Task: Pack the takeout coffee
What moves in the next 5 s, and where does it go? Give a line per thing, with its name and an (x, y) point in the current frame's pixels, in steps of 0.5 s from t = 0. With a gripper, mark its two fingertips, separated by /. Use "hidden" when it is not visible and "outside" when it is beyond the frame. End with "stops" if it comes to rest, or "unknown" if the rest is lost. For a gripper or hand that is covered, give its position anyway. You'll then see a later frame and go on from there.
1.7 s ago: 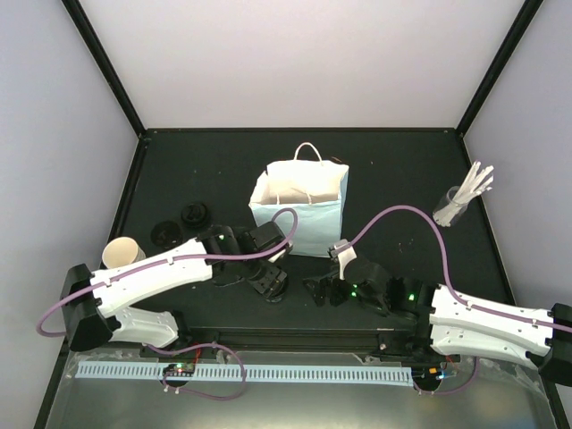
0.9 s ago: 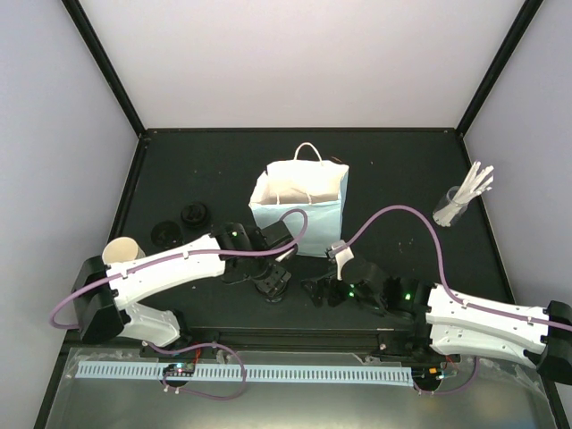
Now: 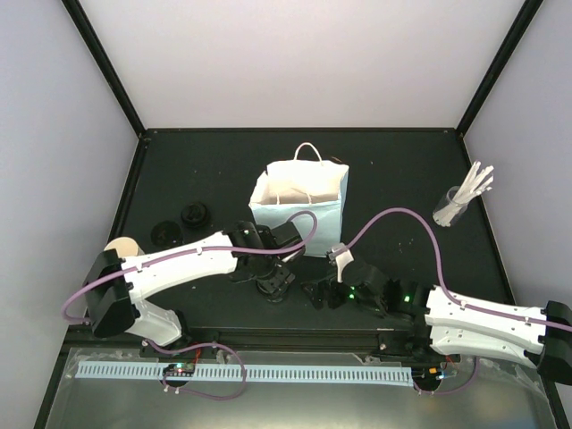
right gripper: (300, 285)/(318, 308) (301, 286)/(318, 307) (306, 281)/(320, 300) (309, 275)/(322, 294) (309, 273)/(320, 290) (302, 273)/(312, 290) (295, 272)/(303, 289) stops

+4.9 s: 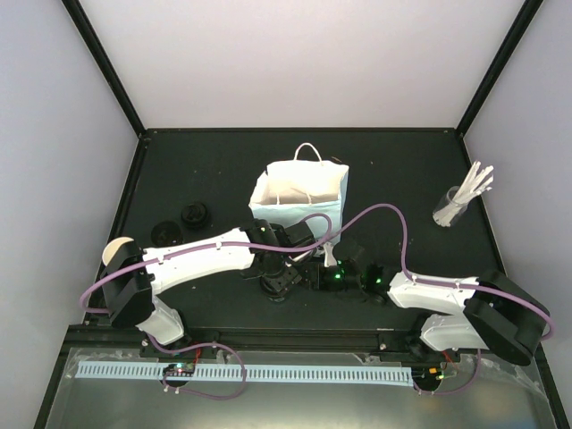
black lidded coffee cup: (275, 284) (275, 284) (275, 284) (275, 284) (279, 284) (283, 284) (287, 284) (288, 287) (288, 290) stops
left gripper: (295, 282)/(279, 297) (295, 282)/(279, 297) (295, 281)/(279, 296) (295, 280)/(279, 294) (298, 280)/(282, 295) (301, 281)/(285, 296) (305, 281)/(289, 297) (304, 285)/(288, 299) (304, 289)/(287, 302) stops
right gripper: (292, 272)/(300, 289) (292, 272)/(300, 289) (291, 272)/(299, 289) (291, 272)/(299, 288) (299, 273)/(306, 289) (306, 273)/(314, 290) (313, 274)/(322, 290) (310, 274)/(318, 290) (306, 274)/(313, 290) (303, 273)/(308, 288) (301, 272)/(307, 286)

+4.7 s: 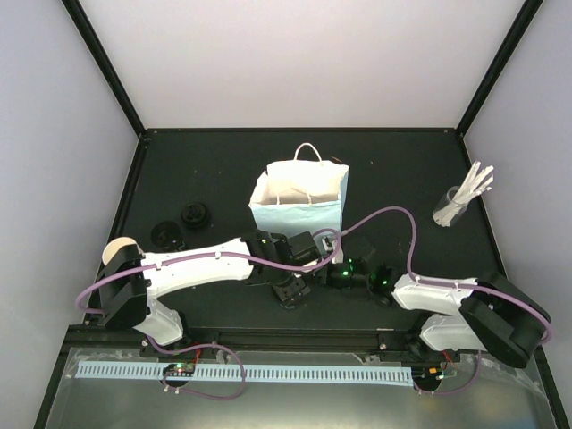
left gripper: (304, 290)/(287, 303) (304, 291)/(287, 303) (304, 291)/(288, 304) (306, 291)/(289, 304) (310, 290)/(294, 304) (313, 290)/(297, 304) (313, 287)/(296, 302) (291, 267)/(276, 291) (267, 268)/(257, 286) (265, 271)/(256, 284) (269, 272)/(262, 284)
right gripper: (301, 272)/(307, 286) (301, 272)/(307, 286) (301, 272)/(307, 287) (305, 273)/(311, 287) (326, 275)/(334, 290) (325, 283)/(337, 296) (317, 282)/(328, 295) (316, 273)/(331, 289) (294, 273)/(305, 295) (282, 295)/(300, 297) (277, 303)/(300, 297)

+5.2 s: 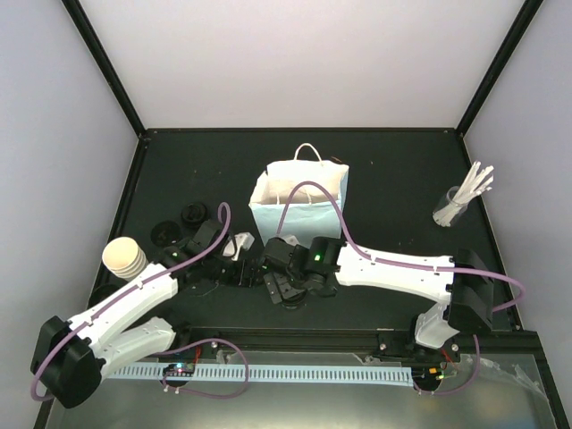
left gripper: (272, 273)/(265, 285) (274, 273)/(267, 284) (279, 280)/(263, 294) (289, 286)/(269, 304) (296, 288)/(275, 306) (299, 292)/(275, 306) (301, 296)/(275, 306) stops
right gripper: (275, 304)/(299, 298) (273, 305)/(299, 300) (278, 292)/(294, 299) (300, 279)/(309, 295) (311, 278)/(320, 292) (307, 277)/(317, 292) stops

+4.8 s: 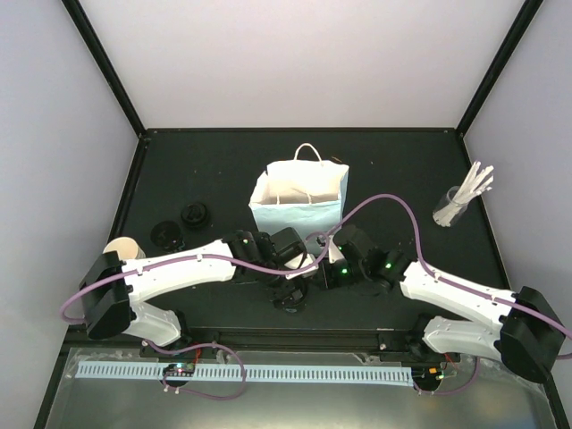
left gripper: (304, 298)/(277, 307) (304, 300)/(275, 309) (306, 302)/(280, 313) (302, 293)/(276, 307) (297, 286)/(271, 302) (288, 286)/(265, 301) (290, 286)/(266, 303) (294, 293)/(269, 307) (295, 301)/(270, 312) stops

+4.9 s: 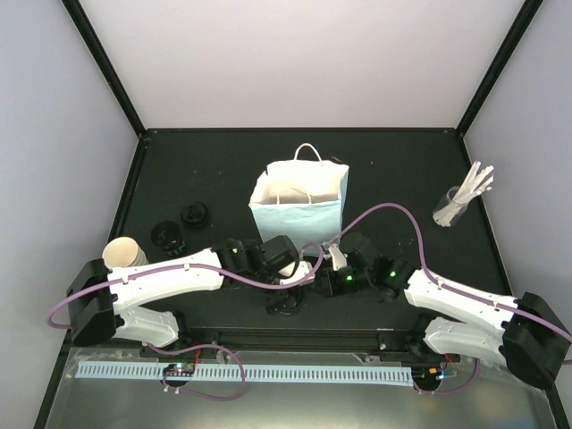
right gripper: (308, 285)/(322, 296) (308, 285)/(322, 296) (307, 282)/(319, 294) (304, 279)/(315, 292) (301, 277)/(311, 290) (300, 277)/(309, 291) (301, 279)/(309, 294) (301, 285)/(313, 298) (302, 290)/(315, 302) (303, 286)/(314, 299) (304, 275)/(313, 290)

